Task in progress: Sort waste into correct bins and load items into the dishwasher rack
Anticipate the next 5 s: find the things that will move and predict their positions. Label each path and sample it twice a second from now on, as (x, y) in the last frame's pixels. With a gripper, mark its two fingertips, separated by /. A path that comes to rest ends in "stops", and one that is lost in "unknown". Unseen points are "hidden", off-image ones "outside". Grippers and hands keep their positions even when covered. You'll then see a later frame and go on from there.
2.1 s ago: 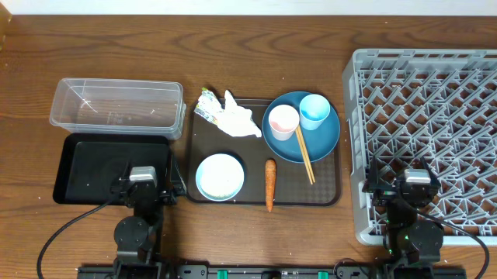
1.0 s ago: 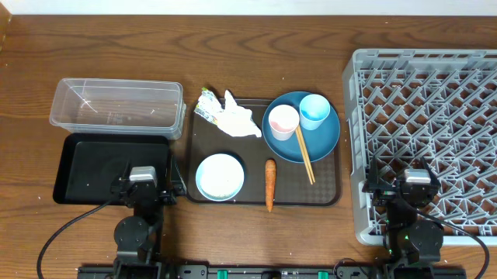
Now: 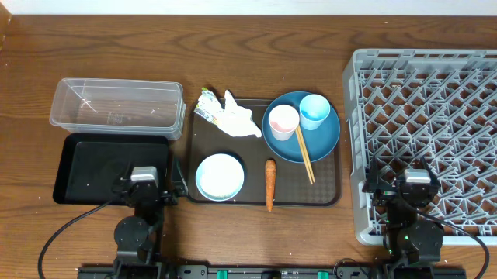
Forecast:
crumpled white napkin: (237, 119) (237, 119) (237, 119) (237, 119) (237, 119) (237, 119) (238, 120) (238, 114) (230, 98) (194, 74) hidden
yellow and silver foil wrapper: (210, 108) (210, 108) (210, 108) (210, 108) (210, 108) hidden hidden hidden hidden (242, 115) (243, 116)
robot's left gripper: (134, 159)/(176, 158) (131, 145)/(174, 150) (135, 126)/(180, 133) (181, 121)/(215, 112) (206, 118)/(239, 113) (213, 126)/(244, 122) (227, 128)/(252, 125) (238, 130)/(239, 130) (238, 98)/(239, 98) (175, 84)/(176, 84) (140, 103)/(141, 103)

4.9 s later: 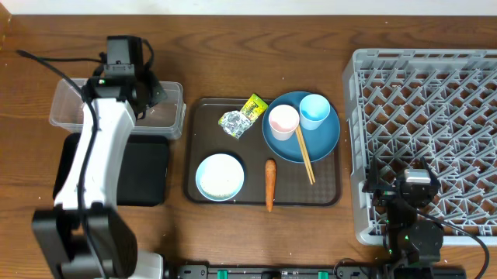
yellow and silver foil wrapper: (243, 116) (243, 116) (243, 116) (243, 116) (245, 116) (244, 113) (204, 106) (165, 99) (148, 102) (146, 112) (145, 115)
robot's left gripper: (143, 97)/(144, 97) (132, 114)/(153, 103) (163, 105)/(187, 96) (205, 113)/(229, 111) (216, 123)/(238, 123) (228, 119)/(228, 119) (194, 92)/(195, 92) (129, 116)/(129, 115) (136, 128)/(141, 123) (123, 126)/(145, 107) (141, 164)/(175, 148)

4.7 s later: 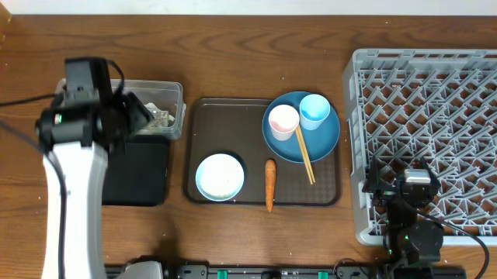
robot's left gripper: (118, 137)/(145, 117) (167, 166)/(202, 157) (197, 168)/(232, 168) (206, 169)/(239, 169) (209, 159)/(242, 159) (207, 155)/(240, 155) (203, 150)/(236, 150) (207, 157)/(235, 157) (222, 173)/(246, 173) (231, 176)/(254, 176) (230, 178)/(252, 178)

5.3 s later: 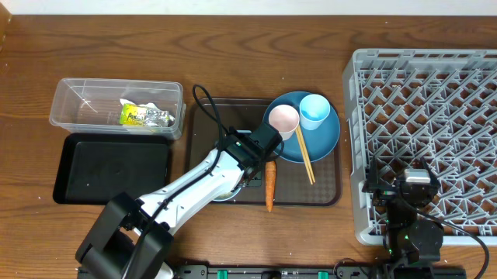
light blue bowl: (220, 177) (220, 177) (219, 177) (218, 177) hidden hidden hidden (152, 161) (147, 160) (140, 160) (130, 158)
white rice: (220, 178) (220, 178) (220, 178) hidden hidden hidden hidden hidden hidden (139, 165) (127, 164)
robot's left gripper: (228, 176)/(247, 176) (227, 176)/(244, 177) (228, 178)/(242, 178) (231, 177)/(243, 177) (237, 178)/(238, 178) (232, 177)/(233, 177) (210, 163)/(210, 163) (179, 155)/(180, 155) (168, 153)/(169, 152) (153, 148)/(154, 147) (134, 144)/(135, 143)

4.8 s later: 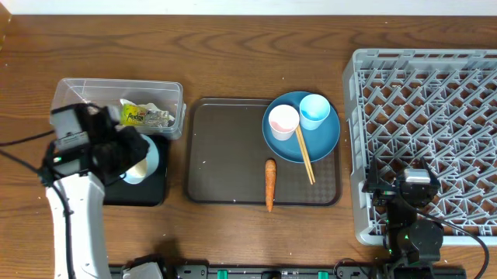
light blue bowl: (135, 159) (119, 155) (105, 153) (91, 160) (93, 163) (97, 161) (103, 158) (104, 158) (107, 157) (132, 156) (170, 155)
white rice: (133, 164) (116, 164) (107, 173) (105, 186) (105, 188) (104, 187) stops
robot's left gripper: (145, 144)/(145, 143) (121, 142)/(122, 142) (103, 146)/(103, 145) (83, 155)/(83, 155) (86, 157)/(86, 157) (87, 157)/(87, 157) (93, 152)/(93, 151) (94, 152)/(93, 151) (93, 151)/(93, 151) (129, 135)/(129, 134) (178, 137)/(179, 137)

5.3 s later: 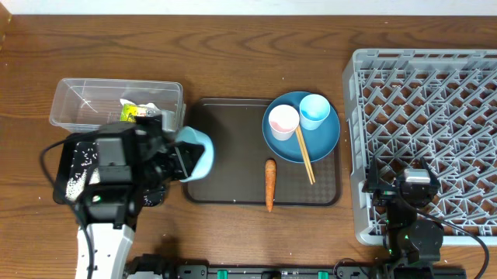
light blue bowl: (193, 154) (210, 168) (208, 170) stops
robot's left gripper: (202, 148)/(203, 148) (230, 167)/(231, 167) (224, 167)/(225, 167) (212, 165)/(239, 168) (225, 165)/(258, 172) (250, 173)/(281, 185) (253, 178)/(284, 186) (257, 182)/(279, 187) (257, 182)/(277, 187) (257, 182)/(273, 186) (261, 183)/(268, 184)

